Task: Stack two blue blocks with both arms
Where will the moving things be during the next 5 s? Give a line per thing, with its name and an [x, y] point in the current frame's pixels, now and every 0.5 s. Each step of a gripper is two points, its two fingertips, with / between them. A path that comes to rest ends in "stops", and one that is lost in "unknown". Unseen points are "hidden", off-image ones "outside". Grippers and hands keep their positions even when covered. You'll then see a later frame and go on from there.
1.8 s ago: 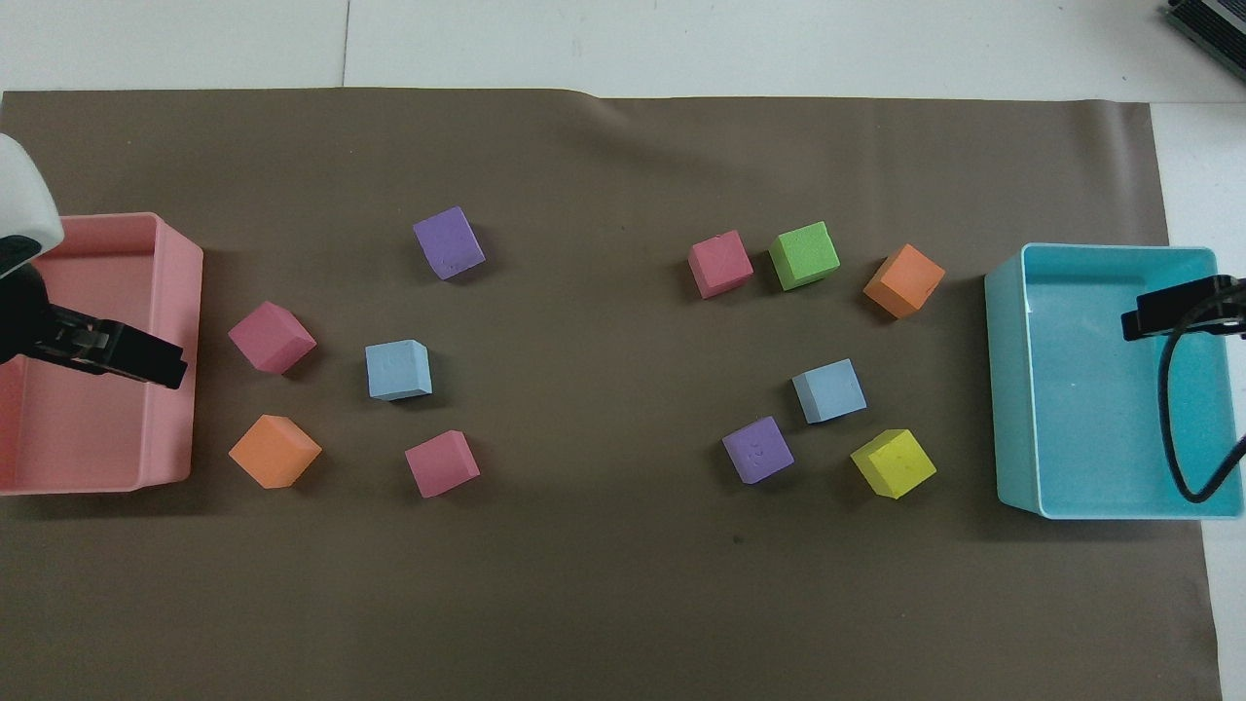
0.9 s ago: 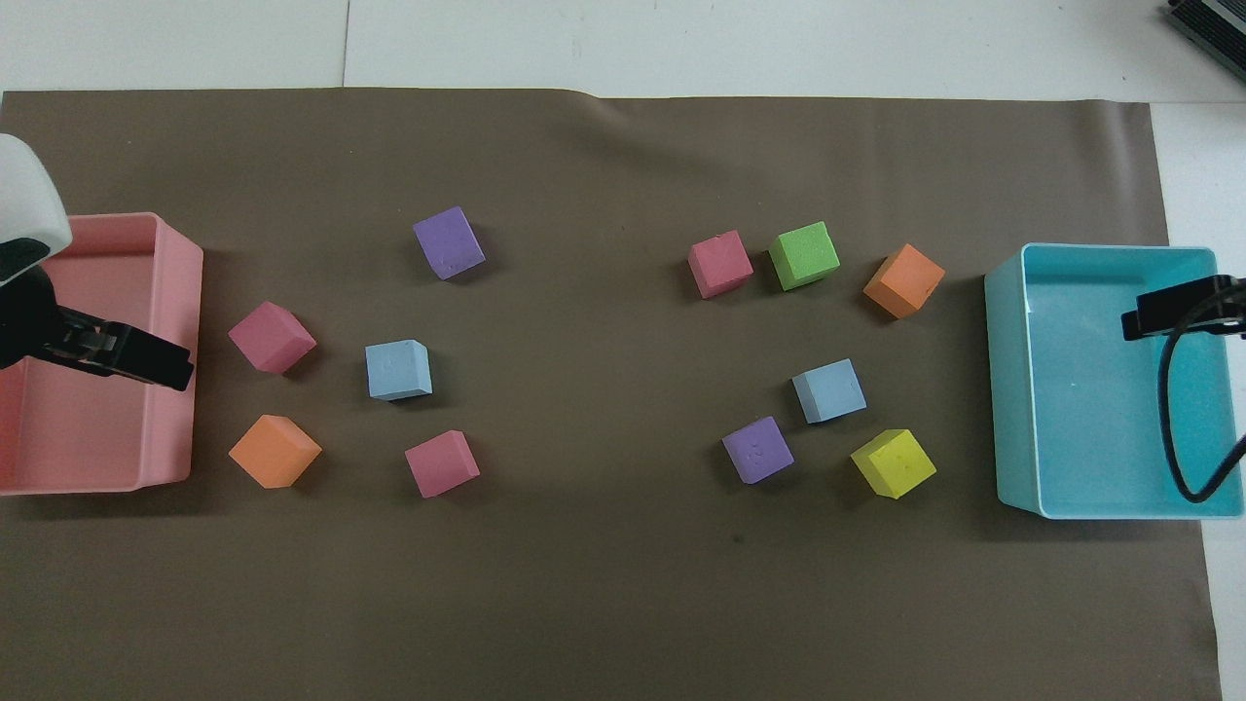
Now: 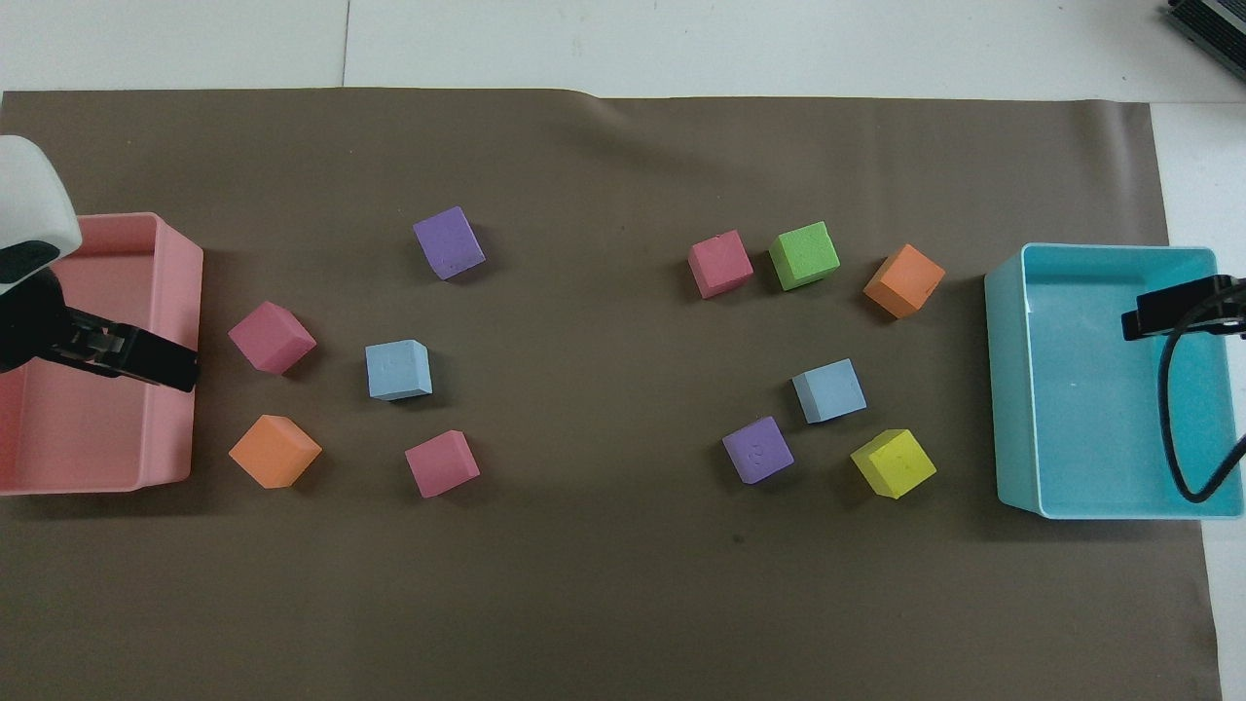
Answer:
robot's right gripper: [1244, 323]/[1135, 325] [1244, 323]/[1135, 325] [1244, 323]/[1135, 325] outside/[1137, 325] outside/[1137, 325] [1241, 325]/[1131, 327] [1087, 324]/[991, 327] [938, 333]/[860, 343] [899, 350]/[830, 365] [862, 353]/[801, 378] [855, 355]/[800, 388]

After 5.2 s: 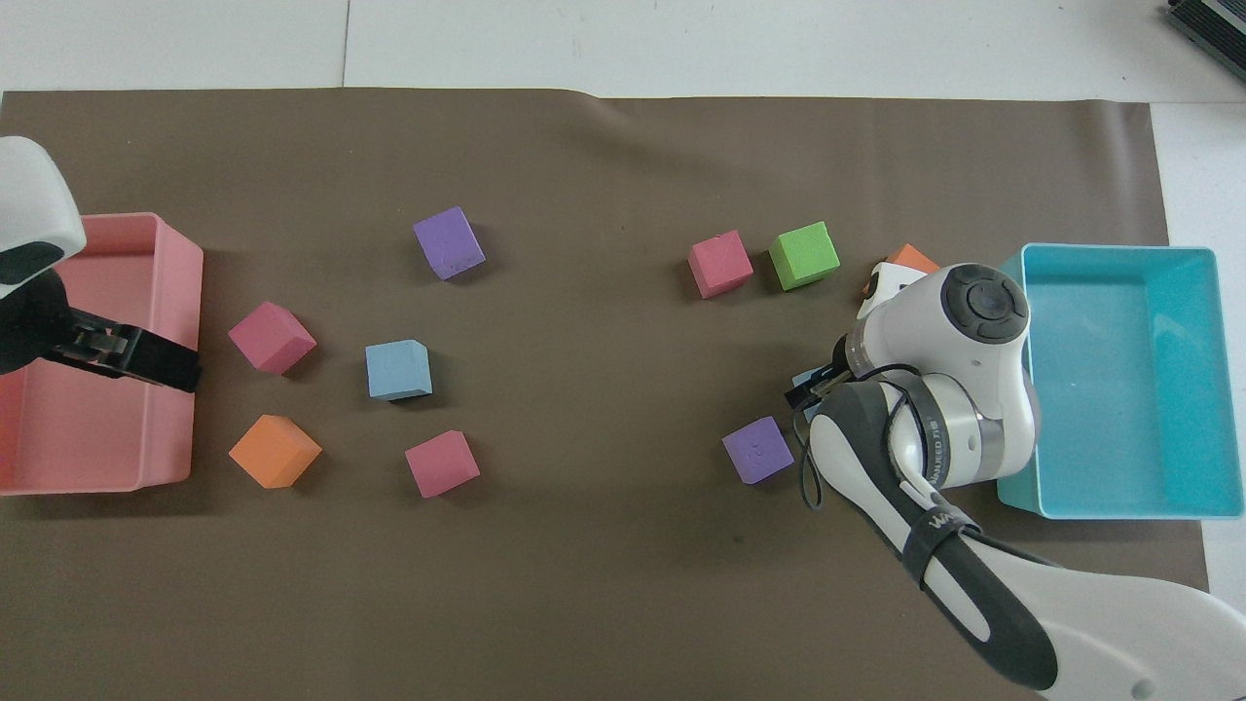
blue block: [829, 391] [829, 391] [833, 388] [850, 369] [774, 368] [668, 381] [622, 398] [615, 398] [613, 395] hidden hidden
robot's right gripper: [854, 360]/[799, 393] [841, 370]/[806, 387] [854, 354]/[817, 371] [858, 332]/[816, 343] [781, 338]/[736, 345] [678, 365]/[633, 368] [631, 382]/[588, 386] stops

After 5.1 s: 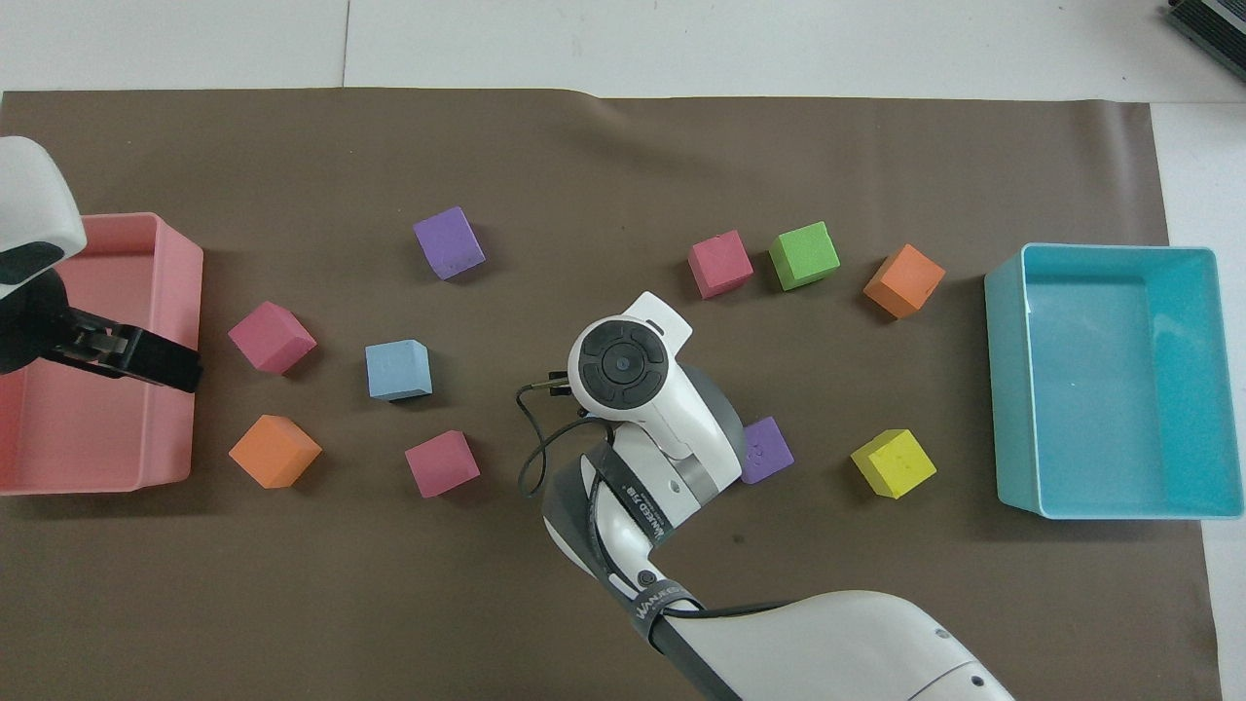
robot's left gripper: [183, 375]/[72, 349] [183, 374]/[72, 348] [182, 343]/[70, 318] [192, 327]/[82, 302] [239, 293]/[138, 271] [292, 301]/[202, 289] [348, 320]/[267, 318] [398, 333]/[323, 335] [425, 346]/[354, 348] [431, 362]/[361, 366] [426, 359]/[357, 364]
robot's right gripper: [633, 377]/[587, 381] [646, 375]/[580, 382] [661, 360]/[590, 365] [721, 334]/[644, 335] [740, 317]/[688, 306] [728, 294]/[727, 293] [711, 318]/[710, 318] [687, 341]/[687, 341] [669, 370]/[669, 370] [658, 378]/[658, 378] [661, 389]/[661, 389]

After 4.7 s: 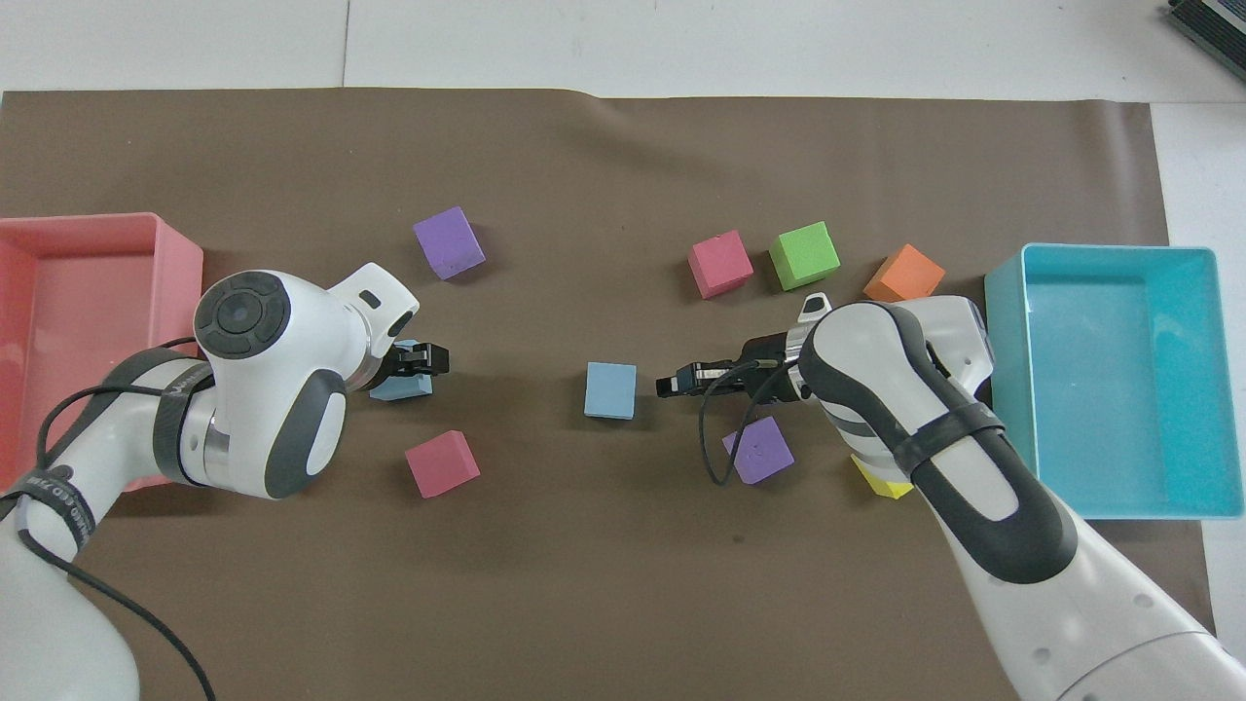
blue block: [397, 370] [397, 370] [397, 372] [391, 366] [443, 350] [549, 349] [583, 361] [604, 375] [609, 382] hidden hidden
robot's left gripper: [428, 361]/[359, 366] [428, 358]/[359, 364] [419, 360]/[374, 364] [414, 357]/[369, 360] [468, 342]/[418, 341] [576, 342]/[527, 334] [597, 350]/[550, 344] [624, 369]/[578, 364] [626, 371]/[581, 366] [631, 379]/[586, 373] [632, 380]/[587, 374]

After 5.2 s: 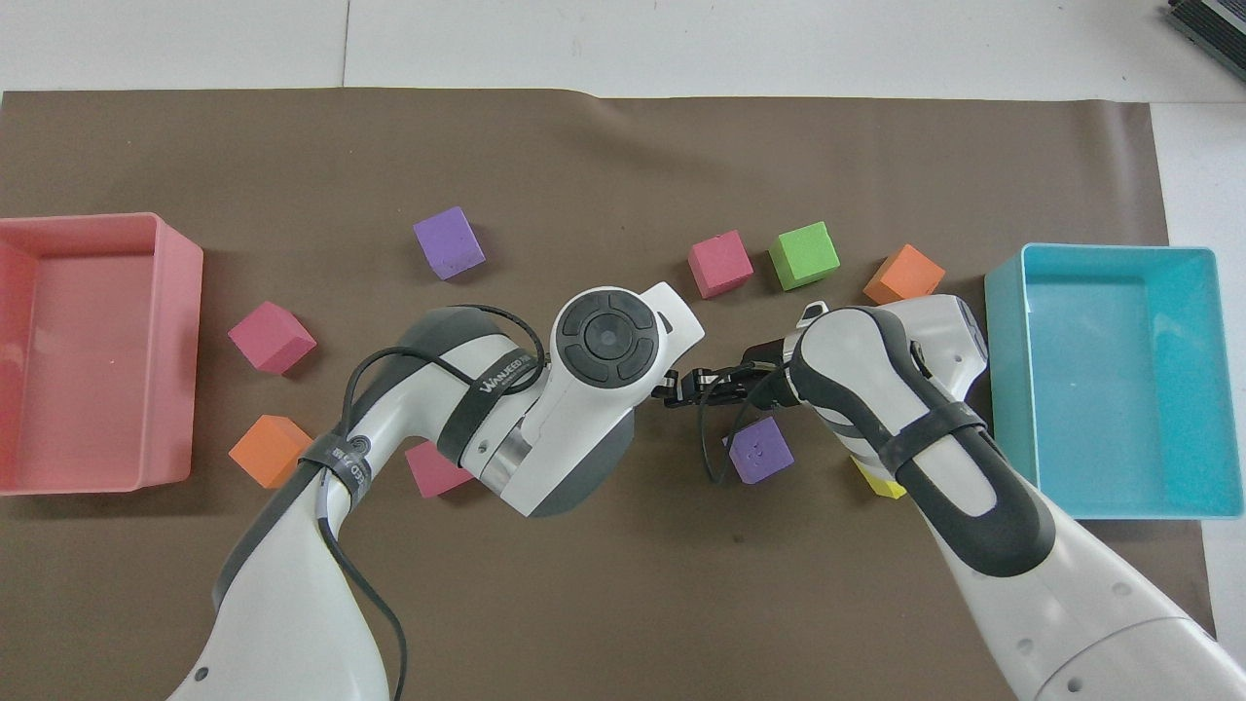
robot's left gripper: [631, 380]/[587, 375] [644, 383]/[572, 374] [645, 382]/[572, 373] [640, 376]/[561, 370] [553, 390]/[469, 383] [387, 397]/[296, 379] [226, 358]/[117, 335] [169, 325]/[54, 306] [156, 340]/[41, 323] [158, 354]/[44, 336] [159, 356]/[45, 338]
robot's right gripper: [667, 398]/[667, 398] [667, 398]/[667, 398] [668, 394]/[668, 394] [693, 380]/[693, 380] [775, 362]/[774, 362] [877, 341]/[830, 353] [997, 330]/[922, 341] [1118, 353]/[1034, 351] [1200, 360]/[1104, 355] outside/[1207, 348] outside/[1174, 355]

